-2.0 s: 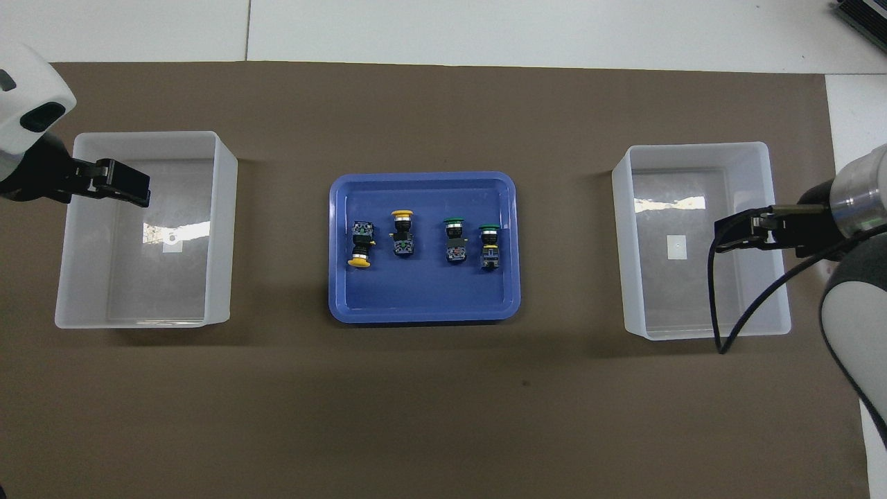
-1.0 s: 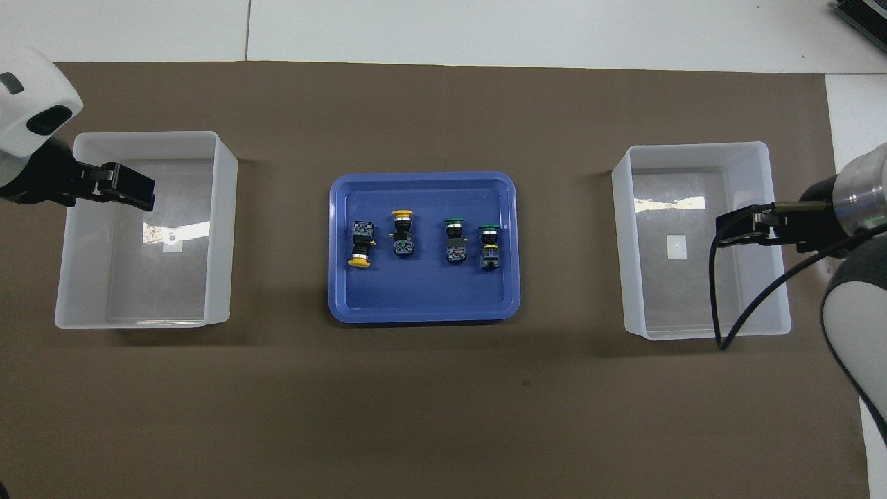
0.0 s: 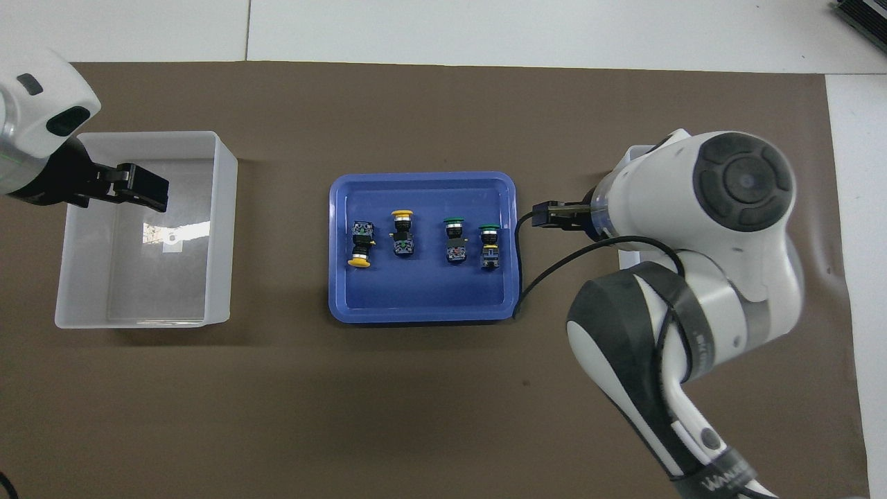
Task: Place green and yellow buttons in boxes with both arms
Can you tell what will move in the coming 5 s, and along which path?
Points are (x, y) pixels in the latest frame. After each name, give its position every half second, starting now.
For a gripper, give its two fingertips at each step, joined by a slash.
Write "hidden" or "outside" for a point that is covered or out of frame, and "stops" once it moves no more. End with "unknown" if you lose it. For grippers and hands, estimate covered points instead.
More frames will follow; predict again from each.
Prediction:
green push button with yellow tab: (489, 247) (489, 247) (489, 247) hidden hidden hidden (541, 219) (594, 207) (650, 216) (687, 227) (696, 229)
robot's left gripper: (159, 202)/(85, 199) (213, 202)/(142, 200) (281, 196)/(217, 196) (313, 209)/(257, 209) (360, 218)/(307, 217) (380, 224)/(332, 222) (379, 231)/(335, 229) (386, 236)/(343, 234) (386, 244)/(349, 242) (378, 244)/(356, 242) (372, 231)/(350, 230)
robot's right gripper: (607, 223)/(547, 220) (547, 228)/(493, 229) (526, 233)/(479, 236) (511, 243)/(472, 246) (502, 245)/(475, 247) (496, 245)/(480, 245) (534, 221)/(516, 219) (601, 211)/(582, 208) (669, 216)/(650, 215) (701, 233)/(683, 234) (703, 228)/(686, 229)

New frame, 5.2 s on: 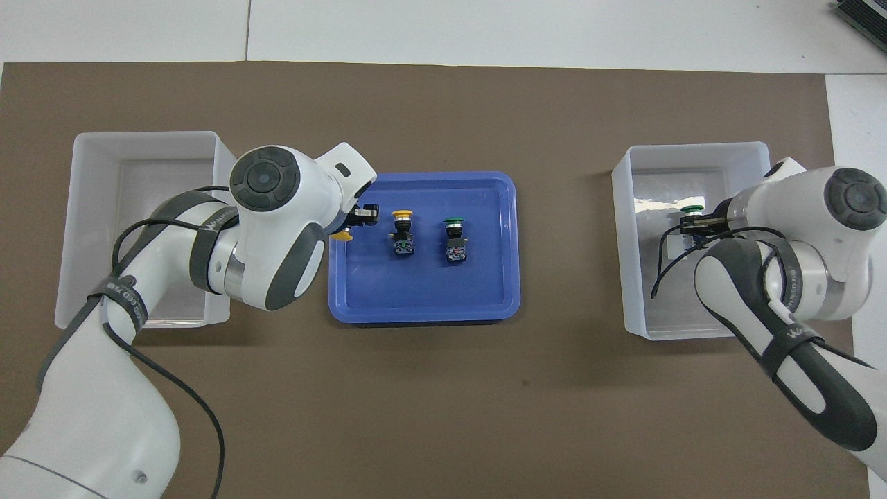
yellow push button: (344, 220) (264, 182) (192, 171) (162, 186) (163, 209) (175, 222) (180, 226) (180, 226) hidden hidden (180, 226)
green push button: (455, 240) (455, 240) (455, 240) (455, 240) (455, 240) (455, 240) (455, 240) (455, 240) (455, 240) (459, 234) (505, 211)
robot's left gripper: (359, 217)/(336, 217) (283, 174)/(257, 176) (207, 168)/(181, 171) (168, 181)/(142, 183) (184, 211)/(160, 214) (189, 214)/(152, 218) (197, 203)/(153, 206) (282, 197)/(237, 204) (352, 204)/(314, 213) (382, 211)/(348, 221) (388, 214)/(355, 223)
robot's right gripper: (702, 228)/(686, 229) (710, 226)/(680, 227) (739, 213)/(685, 215) (663, 202)/(607, 208) (566, 216)/(513, 224) (526, 220)/(476, 227) (500, 228)/(451, 235) (488, 235)/(441, 242) (480, 242)/(434, 250) (470, 239)/(450, 242) (515, 208)/(493, 209)

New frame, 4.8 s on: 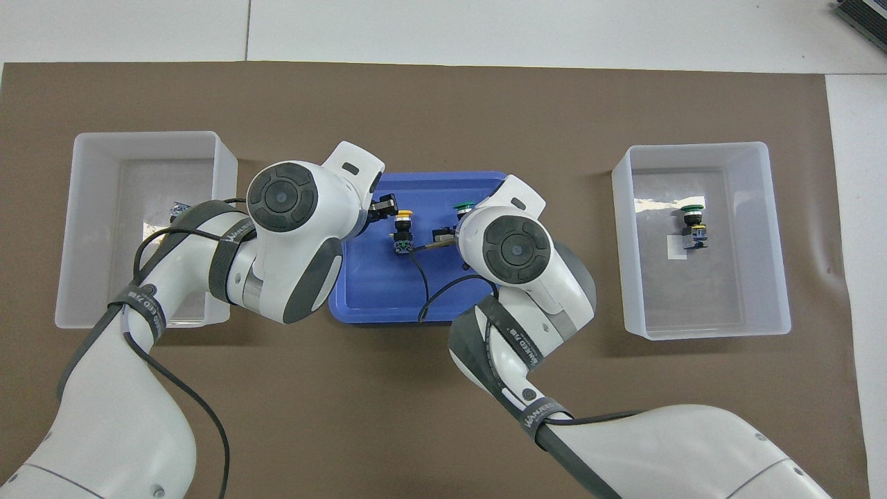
yellow push button: (402, 233) (402, 233) (402, 233) hidden (406, 233) (406, 233) (404, 229) (376, 206) (286, 178) (170, 170) (115, 183)
green push button: (466, 226) (557, 190) (643, 210) (674, 224) stops
robot's left gripper: (383, 210)/(349, 220) (403, 220)/(370, 229) (417, 225)/(385, 233) (424, 231)/(395, 237) (421, 230)/(398, 233) (420, 229)/(399, 233) (417, 227)/(396, 231) (395, 202)/(374, 207) (293, 172)/(269, 177) (175, 166)/(149, 168) (121, 183)/(95, 183)
robot's right gripper: (479, 228)/(458, 231) (572, 196)/(548, 195) (657, 215)/(633, 215) (688, 229)/(664, 230) (673, 227)/(651, 228) (685, 228)/(658, 229) (715, 216)/(662, 218) (762, 210)/(700, 209) (790, 209)/(717, 208) (799, 232)/(722, 233) (799, 245)/(723, 246)

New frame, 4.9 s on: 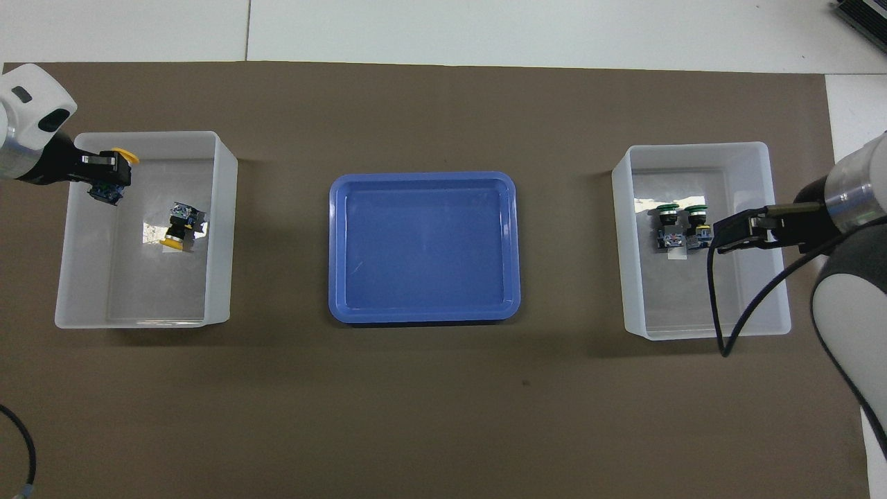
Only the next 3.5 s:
yellow push button: (112, 176) (120, 201) (118, 216) (131, 217) stops
robot's left gripper: (124, 177)/(97, 177) (130, 201)/(105, 201) (126, 215)/(102, 216) (134, 218)/(104, 219) (135, 207)/(93, 207) (162, 188)/(116, 186) (192, 187)/(144, 184) (177, 193)/(116, 190)

